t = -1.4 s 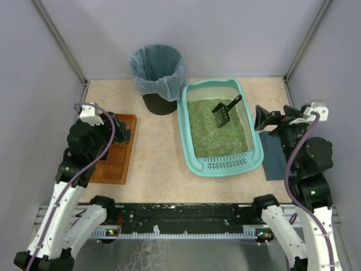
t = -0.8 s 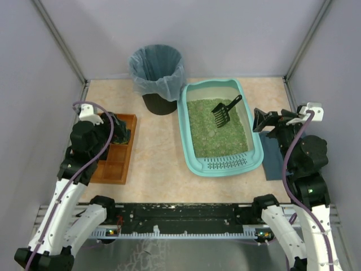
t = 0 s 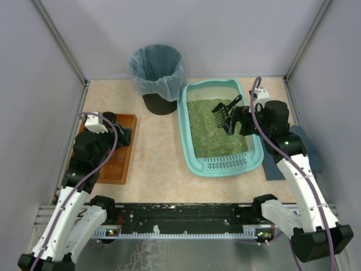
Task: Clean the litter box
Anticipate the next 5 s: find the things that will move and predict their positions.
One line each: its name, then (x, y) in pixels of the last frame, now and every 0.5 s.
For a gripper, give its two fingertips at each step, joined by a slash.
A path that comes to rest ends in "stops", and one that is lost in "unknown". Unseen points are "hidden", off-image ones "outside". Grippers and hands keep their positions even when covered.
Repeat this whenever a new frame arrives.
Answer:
teal litter box: (219, 129) (219, 129) (219, 129) (218, 129) (212, 132) (201, 136) stops
black slotted scoop: (225, 112) (225, 112) (225, 112) (224, 112) (220, 114) (207, 118) (204, 119) stops
black bin with blue liner: (157, 78) (157, 78) (157, 78) (157, 78) (154, 78) (145, 76) stops
green litter clump: (212, 134) hidden hidden hidden hidden hidden hidden hidden (191, 142) stops
robot's left gripper: (112, 131)/(130, 129) (112, 134)/(130, 133) (112, 134)/(130, 133) (112, 134)/(130, 133) (112, 135)/(130, 134) (112, 135)/(130, 134) (111, 135)/(130, 133) (110, 134)/(129, 133) (112, 134)/(130, 133) (117, 135)/(135, 135) (119, 136)/(136, 136)
robot's right gripper: (221, 123)/(240, 121) (193, 127)/(206, 126) (181, 132)/(191, 132) (177, 142)/(185, 142) (169, 146)/(177, 146) (157, 152)/(164, 151) (151, 156)/(163, 152) (168, 131)/(185, 127) (208, 105)/(229, 105) (213, 104)/(229, 106) (210, 104)/(220, 105)

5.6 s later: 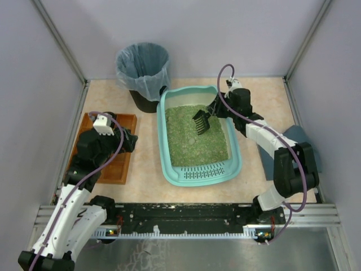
black slotted scoop: (204, 119) (204, 119) (206, 120) (208, 113) (214, 127) (209, 131) (204, 135) (196, 137) (185, 138) (187, 140) (193, 142)
green litter clump: (191, 142) (191, 142) (191, 142) (191, 142) (191, 142) (190, 142) (190, 141) (186, 141) (176, 141) (177, 142) (181, 143)
robot's left gripper: (119, 136)/(136, 136) (119, 136)/(136, 136) (122, 130)/(139, 130) (129, 120)/(145, 120) (149, 126)/(162, 129) (157, 129)/(169, 135) (161, 135)/(171, 141) (162, 136)/(171, 142) (162, 136)/(171, 142) (147, 128)/(163, 135) (141, 125)/(157, 130)
robot's right gripper: (208, 108)/(213, 108) (206, 110)/(211, 110) (209, 111)/(210, 111) (210, 102)/(212, 102) (216, 116)/(218, 117) (218, 127)/(220, 127) (212, 129)/(214, 130) (198, 131)/(200, 132) (187, 130)/(189, 130) (190, 133)/(192, 133) (198, 134)/(199, 135)

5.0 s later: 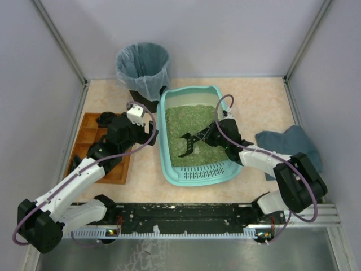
black slotted scoop: (192, 142) (195, 134) (205, 126) (205, 123) (207, 121) (204, 121) (200, 122) (202, 119) (199, 121) (197, 124) (200, 125)
green litter clump: (181, 143) (184, 137) (194, 127) (195, 123) (202, 120) (193, 127) (198, 119) (195, 123) (189, 128) (189, 130) (195, 128)
robot's right gripper: (197, 134)/(199, 135) (206, 126)/(207, 127) (224, 118)/(225, 120) (222, 116)/(222, 118) (224, 116)/(224, 118) (222, 115)/(222, 117) (217, 116)/(217, 117) (217, 113)/(218, 115) (217, 115)/(217, 116) (218, 117)/(218, 119) (216, 119)/(216, 121)

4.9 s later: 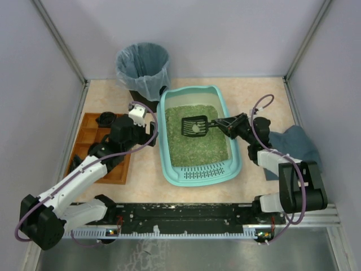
black slotted scoop: (200, 125) (201, 125) (196, 95) (188, 67) (174, 51) (166, 48) (154, 56) (149, 56) (148, 46) (167, 47) (193, 83)
green litter clump: (196, 129) (192, 126) (187, 96) (178, 69) (165, 55) (158, 57) hidden hidden hidden hidden hidden
robot's left gripper: (140, 127)/(157, 132) (140, 128)/(157, 133) (142, 129)/(159, 133) (142, 138)/(157, 143) (143, 142)/(158, 148) (142, 142)/(158, 148) (141, 143)/(157, 149) (140, 142)/(156, 148) (138, 141)/(155, 147) (136, 140)/(153, 145) (135, 136)/(152, 141)
robot's right gripper: (216, 120)/(216, 121) (217, 119)/(217, 120) (215, 100)/(215, 102) (205, 57)/(206, 58) (184, 44)/(185, 45) (171, 40)/(173, 40) (156, 54)/(158, 53) (147, 55)/(149, 53) (147, 46)/(149, 45) (173, 39)/(176, 38) (208, 77)/(211, 77)

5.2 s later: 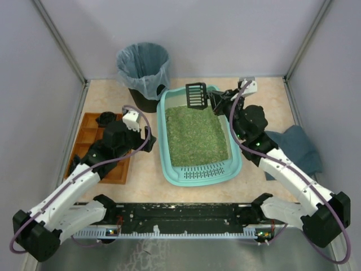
black slotted scoop: (201, 96) (205, 111) (208, 102) hidden hidden (206, 110) (201, 110) (194, 111) (187, 113) (180, 117) (183, 128)
robot's left gripper: (139, 133)/(155, 138) (149, 124)/(164, 126) (150, 119)/(163, 120) (132, 114)/(147, 114) (124, 115)/(139, 113) (127, 116)/(141, 113) (139, 117)/(150, 117) (148, 119)/(158, 119) (156, 122)/(163, 123) stops
robot's right gripper: (211, 90)/(213, 90) (210, 103)/(212, 103) (210, 90)/(213, 90) (204, 98)/(206, 97) (205, 99)/(207, 98) (198, 99)/(200, 98) (195, 97)/(197, 96) (198, 97)/(200, 97) (191, 102)/(192, 102) (180, 108)/(182, 109) (185, 122)/(187, 123)

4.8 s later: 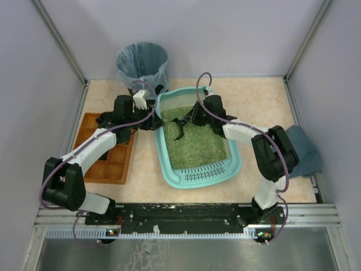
black slotted scoop: (182, 125) (186, 133) (196, 122) (200, 120) (204, 118) (204, 117) (203, 117) (204, 118) (204, 118) (204, 119) (199, 117)
robot's right gripper: (183, 118)/(185, 119) (194, 123)/(196, 124) (210, 115)/(211, 116) (218, 113)/(218, 114) (220, 112)/(220, 114) (220, 112)/(220, 113) (219, 111)/(219, 112) (222, 112)/(222, 113) (221, 112)/(221, 113) (218, 111)/(219, 112) (208, 106)/(209, 107)

